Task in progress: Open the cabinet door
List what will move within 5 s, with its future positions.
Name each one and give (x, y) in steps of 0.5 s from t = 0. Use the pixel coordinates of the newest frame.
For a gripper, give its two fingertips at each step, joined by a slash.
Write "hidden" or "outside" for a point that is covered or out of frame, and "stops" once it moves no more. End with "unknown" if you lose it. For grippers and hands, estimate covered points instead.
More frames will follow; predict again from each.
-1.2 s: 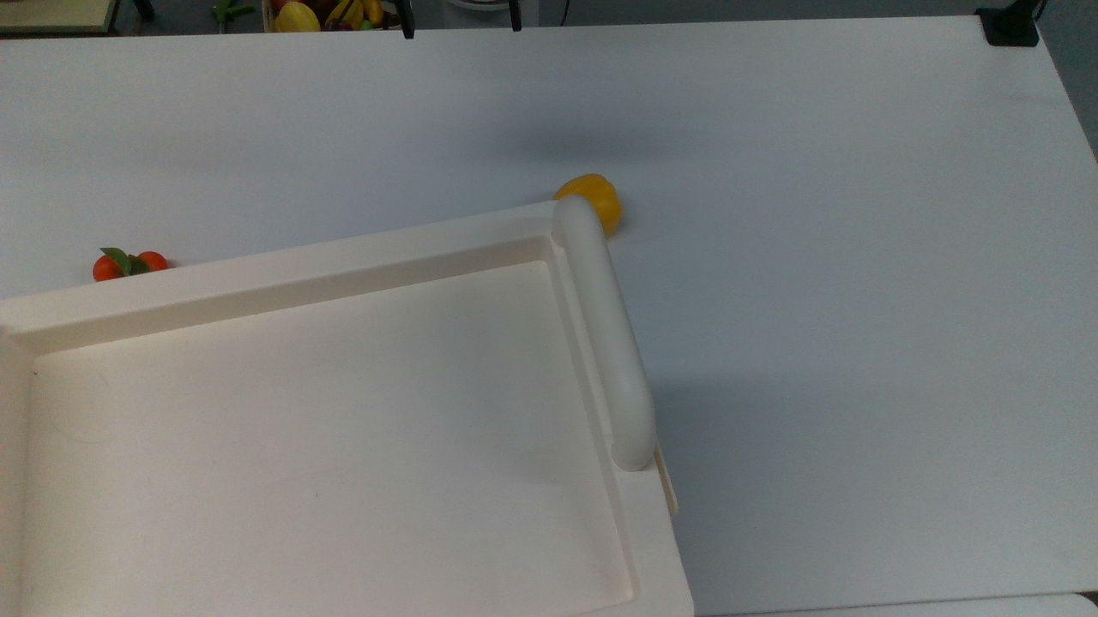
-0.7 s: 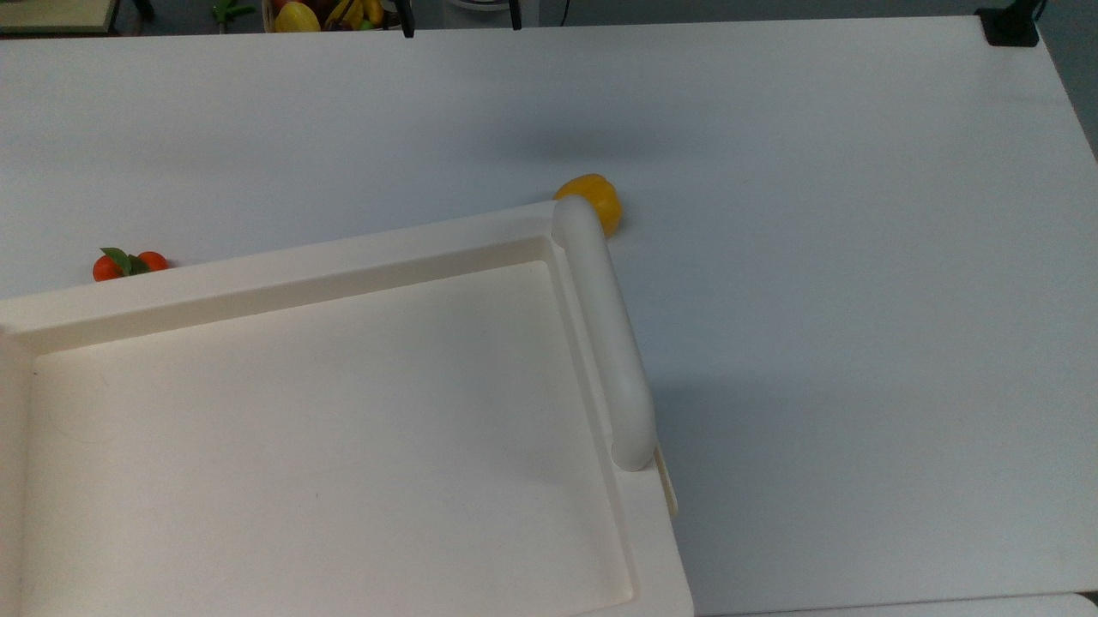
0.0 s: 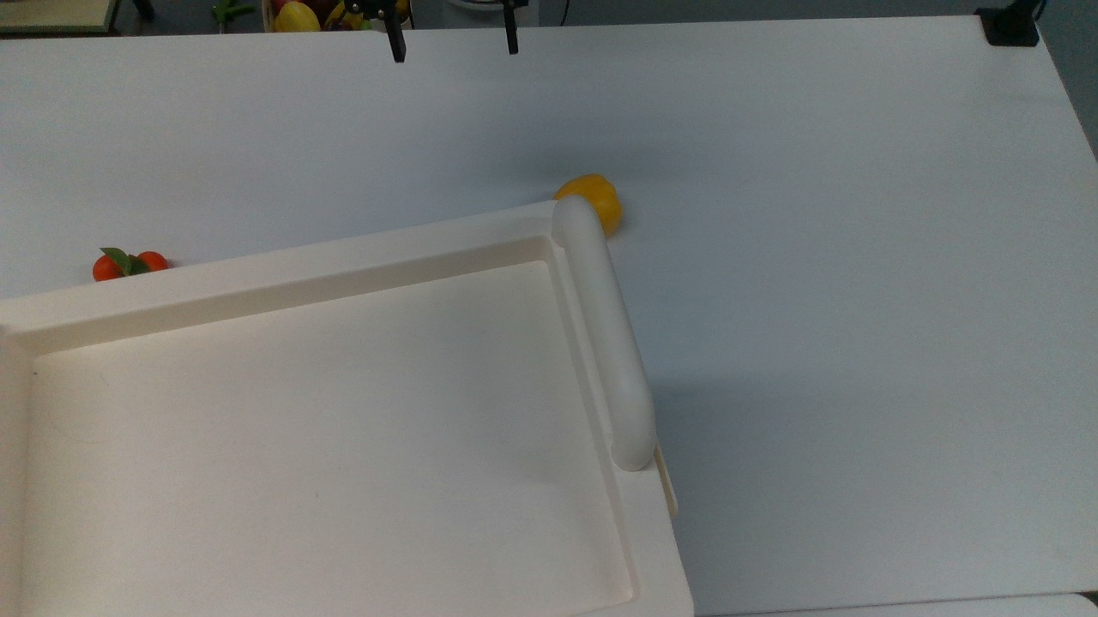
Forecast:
cream cabinet door: hidden hidden hidden hidden hidden hidden (310, 287) (269, 246) (206, 224) (152, 220) (122, 224)
gripper: (407, 47)/(510, 38) (425, 166)/(510, 159) (451, 247)/(515, 241) (472, 286)/(529, 280) (487, 291)/(504, 289) (486, 286)/(503, 284) (452, 208)/(469, 206) (366, 99)/(373, 99) (187, 22)/(226, 26) outside outside

